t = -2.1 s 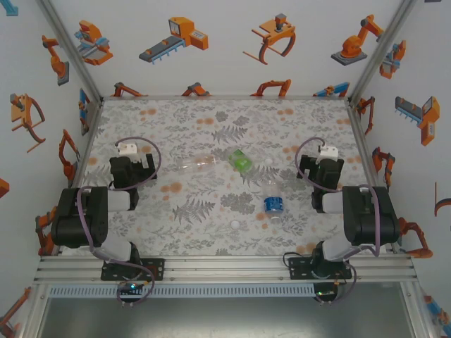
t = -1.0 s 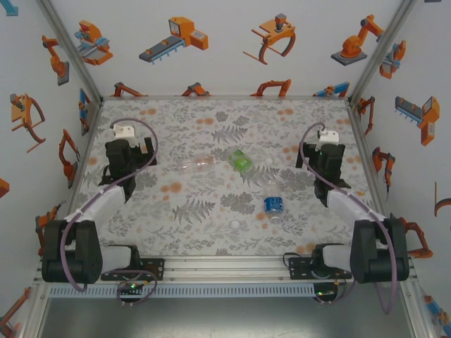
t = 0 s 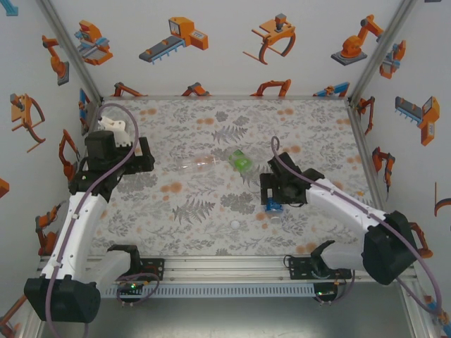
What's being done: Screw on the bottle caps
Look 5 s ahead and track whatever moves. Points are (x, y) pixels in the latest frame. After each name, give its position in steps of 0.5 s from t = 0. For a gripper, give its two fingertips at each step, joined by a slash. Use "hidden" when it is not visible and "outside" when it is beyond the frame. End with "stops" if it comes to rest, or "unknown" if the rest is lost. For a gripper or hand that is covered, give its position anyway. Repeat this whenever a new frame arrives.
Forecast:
clear bottle with blue label: (273, 201) (273, 201) (272, 200) (264, 188) (248, 187) (241, 187) (240, 186) (241, 185) (221, 161) (218, 144) (222, 144)
robot's left gripper: (125, 149)/(151, 147) (124, 149)/(150, 147) (127, 150)/(153, 148) (152, 135)/(175, 140) (204, 150)/(221, 163) (233, 165)/(246, 180) (236, 176)/(248, 186) (238, 177)/(246, 184) (213, 161)/(222, 166) (212, 136)/(217, 146) (221, 144)/(220, 160)
robot's right gripper: (265, 190)/(286, 191) (264, 197)/(282, 197) (267, 194)/(281, 194) (255, 187)/(265, 175) (243, 196)/(243, 178) (239, 199)/(235, 182) (237, 195)/(233, 179) (237, 194)/(233, 175) (239, 173)/(253, 152) (240, 150)/(256, 135) (226, 144)/(234, 119)

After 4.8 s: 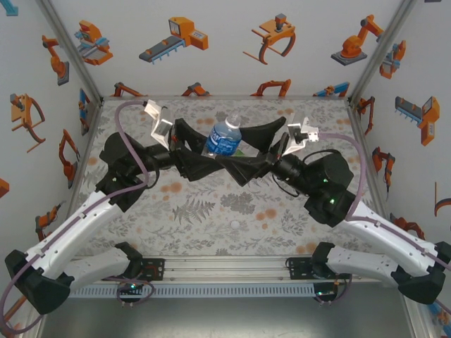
clear bottle with blue label: (221, 142) (224, 147) (226, 151) (226, 150) (221, 148) (197, 139) (174, 135) (165, 136) stops
robot's left gripper: (218, 139)/(218, 153) (221, 145)/(219, 161) (222, 141)/(221, 168) (235, 149)/(233, 171) (236, 154)/(234, 170) (222, 148)/(225, 163) (177, 133)/(187, 141) (167, 137)/(177, 143) (165, 136)/(176, 142) stops
robot's right gripper: (230, 144)/(242, 122) (224, 146)/(229, 125) (223, 149)/(229, 131) (222, 149)/(228, 131) (222, 147)/(228, 130) (226, 147)/(239, 124) (250, 139)/(269, 132) (273, 170)/(286, 171) (240, 198)/(252, 195) (227, 212)/(239, 208) (227, 215)/(237, 211)

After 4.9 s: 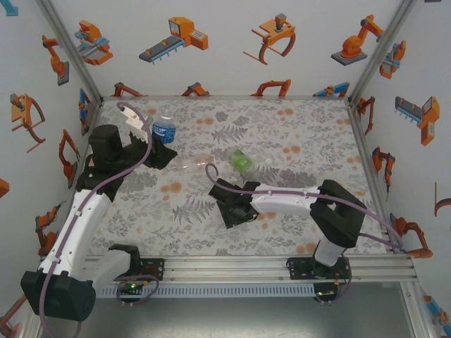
robot's right gripper: (226, 215)/(237, 211) (228, 212)/(236, 210) (240, 197)/(248, 196) (238, 195)/(249, 192) (235, 195)/(246, 193) (237, 198)/(247, 195) stops

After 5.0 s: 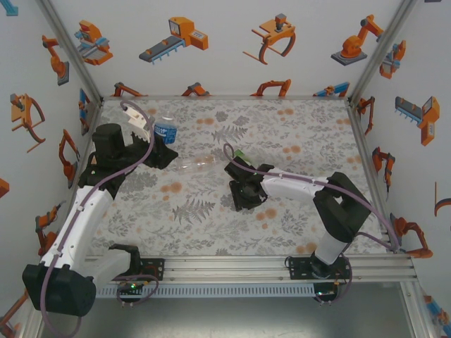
robot's right gripper: (236, 199)/(246, 197) (235, 196)/(244, 195) (235, 197)/(244, 195) (235, 196)/(244, 195) (235, 198)/(244, 196) (235, 197)/(239, 196) (245, 195)/(252, 198) (252, 188)/(262, 189) (239, 193)/(250, 191) (238, 199)/(247, 196) (238, 199)/(247, 196)

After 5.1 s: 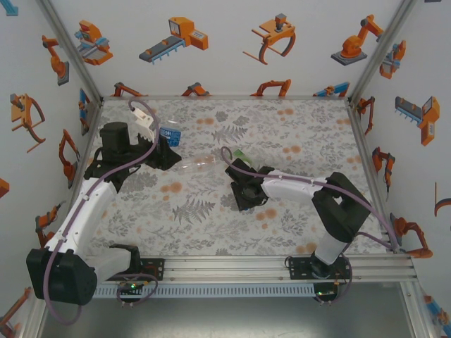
clear bottle with blue label: (168, 139) (179, 145) (195, 160) (211, 182) (214, 192) (214, 192) (214, 193) (213, 195) (212, 196) (205, 190) (206, 185)
white and blue bottle cap: hidden hidden hidden (242, 180) (237, 192) (237, 192) (236, 192) (235, 194) (233, 196) (223, 187) (224, 183)
robot's left gripper: (170, 142)/(180, 146) (181, 147)/(190, 154) (197, 157)/(203, 169) (213, 177)/(214, 193) (219, 186)/(217, 202) (219, 186)/(217, 203) (219, 187)/(217, 203) (217, 190)/(216, 206) (215, 192)/(214, 208) (208, 183)/(208, 198) (208, 178)/(209, 193)
robot's right gripper: (238, 199)/(246, 197) (238, 192)/(245, 190) (239, 173)/(246, 169) (236, 178)/(240, 169) (233, 194)/(233, 182) (233, 194)/(233, 183) (232, 195)/(232, 184) (230, 200)/(229, 189) (228, 203)/(227, 192) (226, 172)/(232, 173) (235, 167)/(238, 172)

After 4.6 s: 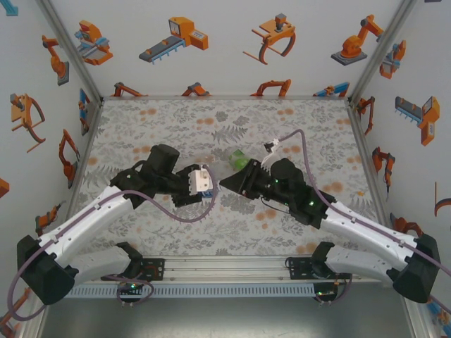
clear bottle with blue label: (203, 188) (207, 184) (210, 181) (211, 183) (213, 185) (213, 187) (212, 189) (211, 188) (209, 187) (212, 187) (214, 187)
white and blue bottle cap: (221, 185) (226, 182) (230, 179) (232, 181) (235, 183) (235, 186) (234, 187) (232, 186) (228, 185) (232, 184) (234, 186)
robot's left gripper: (207, 182)/(208, 197) (209, 177)/(210, 192) (214, 175)/(215, 190) (215, 176)/(217, 191) (217, 178)/(217, 193) (218, 182)/(217, 198) (218, 183)/(217, 199) (217, 183)/(217, 199) (214, 181)/(214, 196) (216, 181)/(216, 196) (217, 182)/(217, 198)
robot's right gripper: (229, 171)/(233, 173) (235, 166)/(238, 171) (230, 162)/(237, 169) (230, 158)/(243, 163) (236, 163)/(251, 157) (236, 193)/(240, 173) (231, 190)/(234, 174) (230, 188)/(232, 179) (232, 171)/(237, 171) (235, 166)/(244, 173) (236, 172)/(246, 158)

